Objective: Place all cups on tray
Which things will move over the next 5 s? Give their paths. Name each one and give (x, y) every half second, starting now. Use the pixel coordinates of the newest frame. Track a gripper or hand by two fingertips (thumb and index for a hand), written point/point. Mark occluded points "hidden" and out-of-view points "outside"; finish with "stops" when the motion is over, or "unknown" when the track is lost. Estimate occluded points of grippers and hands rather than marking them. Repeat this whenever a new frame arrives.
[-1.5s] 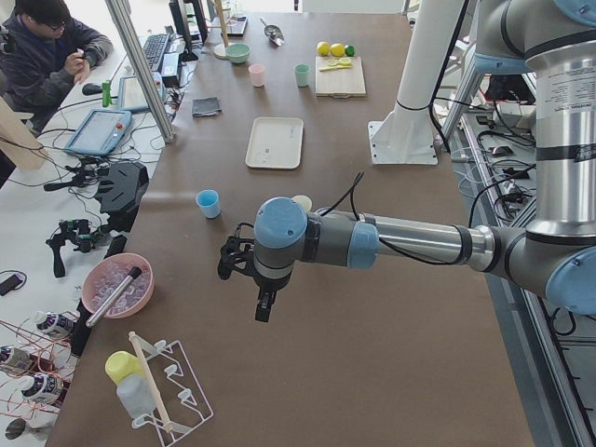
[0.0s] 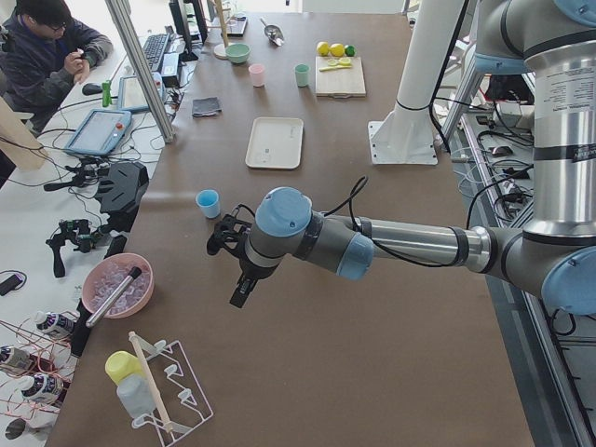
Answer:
blue cup: (209, 203) (209, 203) (209, 203) (209, 203) (209, 203) (209, 203) (209, 203) (209, 203) (209, 203) (207, 195) (205, 181)
robot's left gripper: (238, 299)/(255, 268) (231, 293)/(250, 263) (214, 259)/(234, 230) (208, 235)/(224, 208) (203, 217)/(215, 193) (213, 205)/(221, 184) (208, 210)/(215, 189) (201, 213)/(207, 195) (198, 217)/(203, 202) (206, 215)/(211, 204) (202, 197)/(202, 196)
robot's right gripper: (287, 9)/(286, 1) (285, 5)/outside (283, 4)/outside (269, 13)/(270, 6) (258, 29)/(261, 20) (255, 42)/(257, 33) stops

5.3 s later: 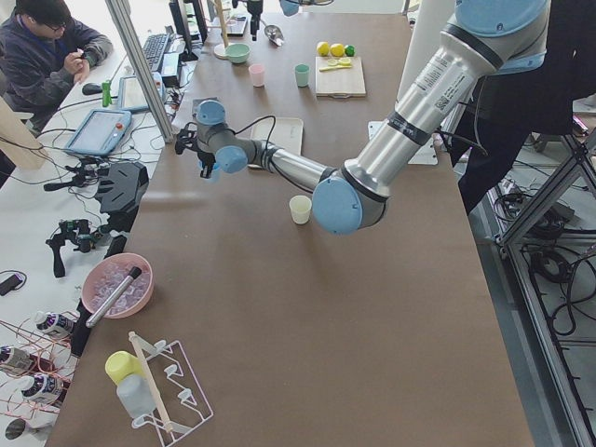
blue cup: (210, 170) (227, 159) (243, 149) (254, 143) stops
green cup: (302, 75) (302, 75) (302, 75) (302, 75) (302, 75) (302, 75) (302, 75) (302, 75) (302, 75) (299, 77) (293, 85)
hand on the left: (79, 54)/(82, 59) (80, 54)/(83, 59) (80, 55)/(83, 59) (80, 55)/(84, 59) (81, 53)/(84, 58) (81, 52)/(85, 56) (82, 52)/(87, 57) (84, 53)/(90, 58) (87, 54)/(94, 59) (89, 55)/(96, 61) (91, 56)/(97, 62)
hand on the right: (79, 69)/(75, 81) (79, 69)/(75, 81) (79, 69)/(75, 81) (79, 69)/(75, 81) (79, 69)/(75, 81) (79, 69)/(75, 81) (79, 67)/(76, 79) (81, 62)/(77, 73) (82, 58)/(78, 67) stops
robot's left gripper: (208, 177)/(208, 177) (242, 152)/(242, 151) (252, 151)/(252, 150) (253, 151)/(253, 150) (249, 154)/(253, 142) (223, 153)/(231, 135) (204, 174)/(216, 155) (203, 178)/(215, 158) stops
robot's right gripper: (255, 43)/(258, 33) (256, 44)/(258, 34) (256, 44)/(258, 34) (256, 44)/(258, 34) (256, 44)/(258, 34) (265, 47)/(269, 37) (289, 54)/(291, 44) (301, 68)/(302, 58) (303, 73)/(303, 68) (302, 74)/(302, 73) (292, 79)/(292, 79)

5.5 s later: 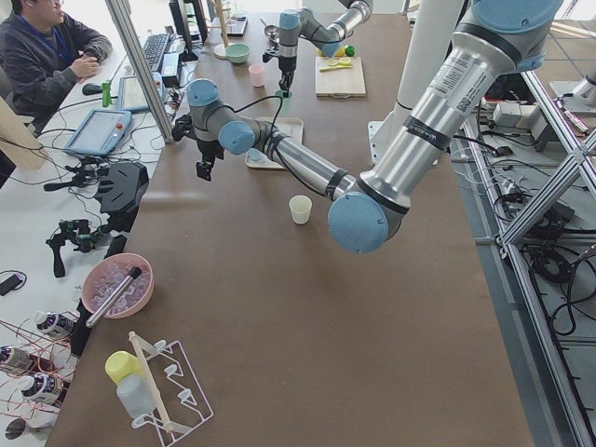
green cup: (284, 101) (285, 114) (286, 118) (286, 118) (286, 118) (286, 118) (286, 118) (286, 118) hidden hidden hidden
cream cup: (300, 210) (300, 210) (300, 210) (300, 210) (300, 210) (300, 210) (300, 210) (299, 204) (293, 180) (288, 156) (286, 145)
hand on the right: (83, 56)/(79, 63) (81, 57)/(78, 64) (81, 58)/(77, 65) (80, 59)/(77, 66) (80, 60)/(78, 66) (79, 57)/(78, 65) (77, 49)/(79, 61) (76, 42)/(79, 53) (78, 33)/(79, 36) (81, 24)/(79, 19) (77, 20)/(74, 12)
robot's left gripper: (209, 180)/(221, 160) (209, 181)/(222, 162) (210, 180)/(222, 161) (225, 183)/(235, 163) (269, 203)/(276, 182) (288, 228)/(295, 207) (294, 230)/(300, 208) (298, 226)/(301, 212) (297, 211)/(297, 210) (285, 174)/(285, 173) (286, 150)/(286, 150)
robot's right gripper: (286, 100)/(286, 100) (289, 112)/(290, 111) (284, 115)/(289, 109) (267, 94)/(275, 84) (255, 60)/(260, 49) (256, 45)/(259, 35) stops

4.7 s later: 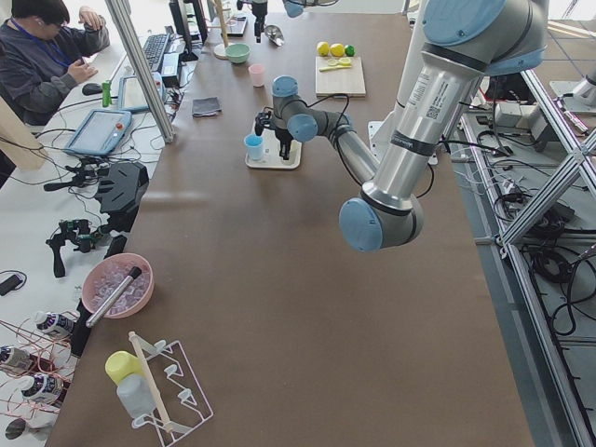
hand on the left: (82, 60)/(91, 64) (80, 60)/(87, 65) (78, 61)/(83, 65) (76, 61)/(79, 66) (80, 61)/(84, 65) (84, 60)/(89, 64) stops
hand on the right: (82, 20)/(79, 11) (73, 20)/(69, 12) (64, 20)/(60, 14) (56, 20)/(50, 15) (56, 16)/(49, 10) (56, 12)/(49, 6) stops
robot's left gripper: (286, 159)/(286, 159) (285, 149)/(285, 149) (282, 151)/(283, 146) (258, 145)/(264, 129) (242, 162)/(253, 145) (242, 163)/(253, 146) (243, 164)/(254, 147) (243, 166)/(254, 148) stops
robot's right gripper: (259, 45)/(262, 36) (258, 47)/(261, 38) (258, 48)/(260, 38) (258, 51)/(260, 41) (260, 65)/(263, 55) (260, 73)/(263, 64) (261, 73)/(261, 71) (253, 76)/(253, 76) (257, 100)/(258, 100) (266, 113)/(266, 113) (260, 115)/(266, 110)

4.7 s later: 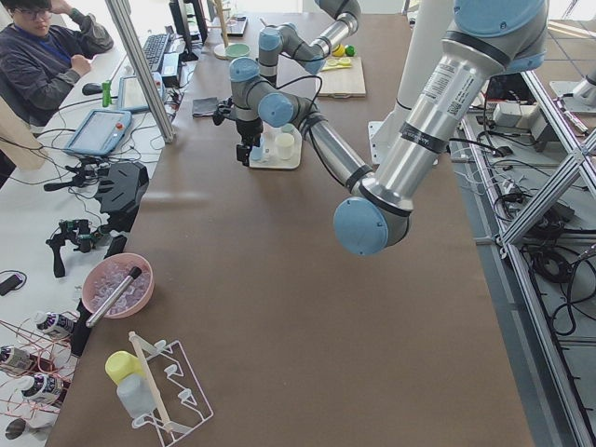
robot's left gripper: (246, 166)/(257, 148) (246, 168)/(257, 150) (237, 180)/(248, 162) (220, 226)/(238, 206) (236, 285)/(255, 259) (265, 318)/(280, 289) (265, 325)/(277, 293) (265, 315)/(275, 282) stops
robot's right gripper: (265, 114)/(266, 113) (256, 111)/(265, 103) (252, 78)/(260, 68) (262, 40)/(264, 30) (284, 18)/(283, 9) (306, 15)/(306, 7) stops

